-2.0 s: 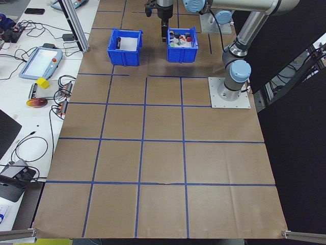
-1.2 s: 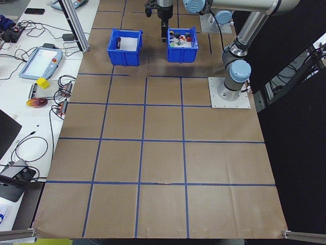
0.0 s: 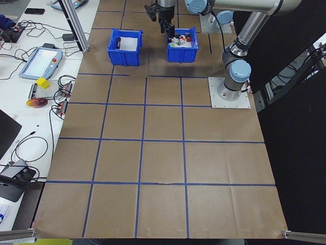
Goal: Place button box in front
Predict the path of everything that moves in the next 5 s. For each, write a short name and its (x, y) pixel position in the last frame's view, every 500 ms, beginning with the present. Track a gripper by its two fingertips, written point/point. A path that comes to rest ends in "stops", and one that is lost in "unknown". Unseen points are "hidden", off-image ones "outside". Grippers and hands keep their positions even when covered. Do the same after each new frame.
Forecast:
blue bin of buttons: (182, 45) (182, 45) (182, 45) (182, 45) (182, 45) (182, 45) (182, 45) (182, 45) (182, 45) (179, 44) (172, 43)
blue bin with white foam: (125, 47) (125, 47) (125, 47) (125, 47) (125, 47) (125, 47) (122, 38) (118, 27) (115, 15) (127, 7) (138, 2)
left gripper: outside (127, 11)/(140, 14) (128, 18)/(141, 20) (130, 30)/(143, 31) (131, 40)/(144, 40) (133, 44)/(143, 44) (131, 34)/(139, 34) (128, 21)/(134, 21) (126, 9)/(130, 9) outside outside
right gripper: (171, 40)/(162, 34) (182, 40)/(169, 35) (191, 39)/(175, 36) (198, 38)/(182, 37) (202, 37)/(188, 38) (201, 38)/(188, 38) (200, 39)/(189, 39) (198, 40)/(191, 40) (196, 40)/(192, 40) (193, 38)/(189, 38) (187, 36)/(183, 36)

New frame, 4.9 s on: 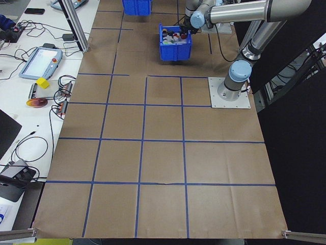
blue bin of buttons: (175, 43) (158, 42) (141, 40) (133, 41) (128, 44) stops
blue bin with white foam: (137, 2) (140, 3) (143, 5) (144, 5) (144, 3) (145, 3) (146, 3) (151, 5) (159, 10) (164, 15) (166, 22)
left gripper: outside outside outside outside outside outside outside outside outside (176, 8)/(179, 8) (177, 15)/(180, 15)
right gripper: (190, 37)/(186, 37) (173, 35)/(170, 35) (156, 34)/(153, 34) (148, 36)/(144, 36) (143, 40)/(139, 40) (144, 38)/(138, 37) (146, 35)/(136, 35) (150, 36)/(142, 34) (155, 38)/(152, 33) (158, 39)/(158, 34) (156, 41)/(157, 34)

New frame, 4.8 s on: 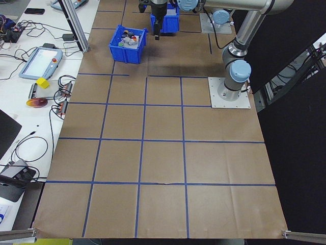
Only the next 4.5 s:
blue bin with white foam: (165, 17) (167, 26) (168, 35) (169, 41) stops
left gripper: (177, 11)/(180, 11) (178, 20)/(181, 20) (179, 30)/(183, 30) (180, 36)/(184, 36) (180, 35)/(185, 35) (181, 28)/(188, 28) (182, 22)/(191, 21) (182, 17)/(192, 17) stops

